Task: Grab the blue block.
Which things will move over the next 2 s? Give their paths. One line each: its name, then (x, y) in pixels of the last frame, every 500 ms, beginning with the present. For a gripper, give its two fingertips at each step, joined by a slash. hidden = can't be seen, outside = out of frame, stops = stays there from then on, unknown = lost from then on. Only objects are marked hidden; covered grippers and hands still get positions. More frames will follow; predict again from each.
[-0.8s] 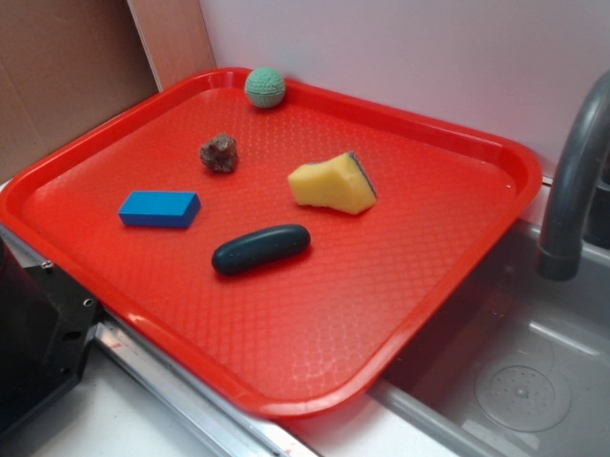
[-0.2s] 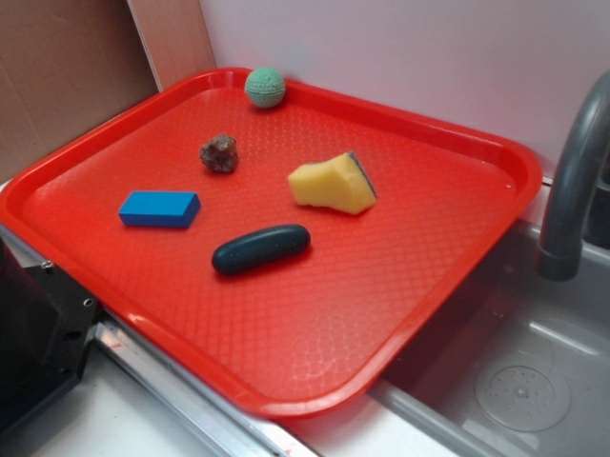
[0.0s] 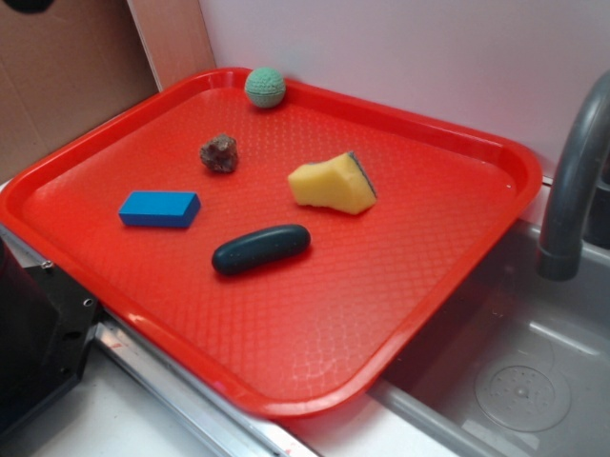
black robot gripper: (30, 10)/(93, 0) (63, 77)/(123, 40) (99, 152)/(148, 99) (131, 221)/(167, 165) (151, 252)/(179, 200)

